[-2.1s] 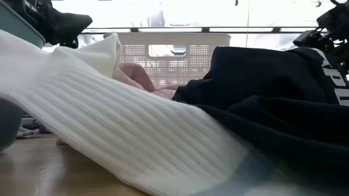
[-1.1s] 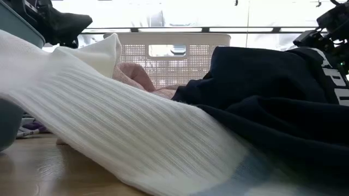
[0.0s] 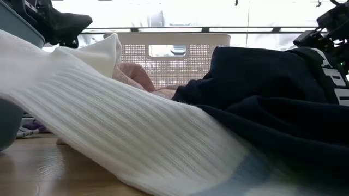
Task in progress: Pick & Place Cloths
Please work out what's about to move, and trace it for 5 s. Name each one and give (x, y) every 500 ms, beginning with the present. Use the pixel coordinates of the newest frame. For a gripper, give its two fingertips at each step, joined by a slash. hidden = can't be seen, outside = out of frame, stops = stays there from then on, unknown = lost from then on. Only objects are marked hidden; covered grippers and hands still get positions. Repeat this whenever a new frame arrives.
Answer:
robot's right gripper: (275, 90)/(264, 83) (275, 90)/(264, 83) (275, 90)/(264, 83) (275, 90)/(264, 83) (265, 55)/(258, 64) (263, 16)/(257, 46) (262, 21)/(258, 49) (266, 6)/(258, 35) (267, 17)/(271, 49) (264, 46)/(271, 73) (257, 86)/(265, 107)

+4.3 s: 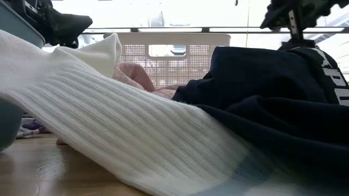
pink garment: (164, 102) (164, 102) (164, 102) (169, 98) (182, 76) (194, 37) (185, 18) (171, 38) (177, 69) (183, 84) (183, 94)
white sock with blue stripes: (139, 126) (139, 126) (139, 126) (139, 128) (145, 136) (162, 150) (169, 157) stops
robot's right gripper: (262, 31)/(270, 59) (256, 63)/(263, 89) (249, 102)/(256, 117) (248, 96)/(248, 97) (223, 14)/(223, 16) outside outside outside (173, 22)/(174, 23) (177, 27)/(180, 33) (204, 11)/(208, 21)

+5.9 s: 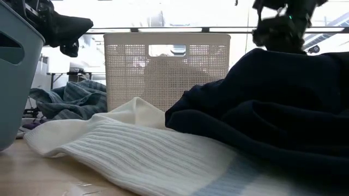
small white cloth: hidden hidden hidden hidden hidden hidden (250, 39) (252, 45) (255, 51) hidden hidden
robot's right gripper: (268, 77)/(274, 82) (275, 109)/(282, 114) (277, 130)/(284, 133) (279, 133)/(281, 134) (266, 113)/(266, 113) (253, 79)/(253, 79) (249, 25)/(249, 25) (253, 14)/(253, 14) (251, 37)/(251, 38) (245, 39)/(253, 41) (241, 43)/(252, 46)

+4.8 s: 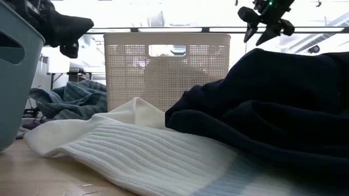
navy underwear with lettered waistband: (275, 113) (275, 113) (275, 113) (275, 113) (275, 113) (275, 113) (275, 113) (276, 114) (278, 119) (198, 85) (99, 43)
robot's left gripper: (99, 24)/(98, 22) outside outside outside outside outside outside (239, 60)/(256, 33) (234, 97)/(246, 88) (249, 10)/(249, 9) outside
robot's right gripper: (244, 41)/(255, 44) (239, 43)/(250, 48) (241, 45)/(249, 48) (237, 42)/(238, 43) (239, 54)/(239, 54) (242, 45)/(242, 45) (255, 61)/(255, 61) (257, 53)/(257, 53) (257, 54)/(257, 54) (256, 52)/(256, 52) (254, 51)/(254, 51)

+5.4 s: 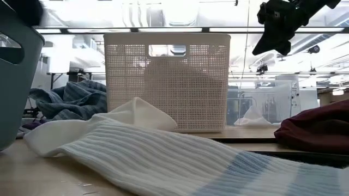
robot's right gripper: (253, 53)/(253, 53) (251, 53)/(251, 53) (249, 58)/(249, 58) (245, 42)/(245, 42) (259, 6)/(259, 6) outside (262, 3)/(262, 3) (261, 4)/(261, 4) (261, 4)/(261, 4) (261, 4)/(261, 4) outside

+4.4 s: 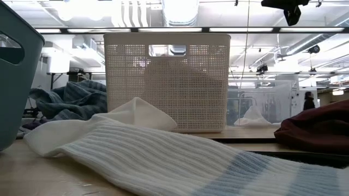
blue-grey striped garment: (77, 103) (77, 103) (77, 103) (77, 103) (77, 103) (77, 103) (77, 106) (77, 105) (76, 94) (90, 54) (55, 38)
robot's left gripper: outside outside outside (85, 5)/outside (76, 40)/(89, 35) (78, 66)/(90, 66) (75, 88)/(85, 89) (76, 101)/(79, 101) (81, 60)/(81, 59) outside outside
robot's right gripper: (261, 4)/(261, 4) (260, 1)/(260, 1) outside outside outside outside outside outside outside outside outside

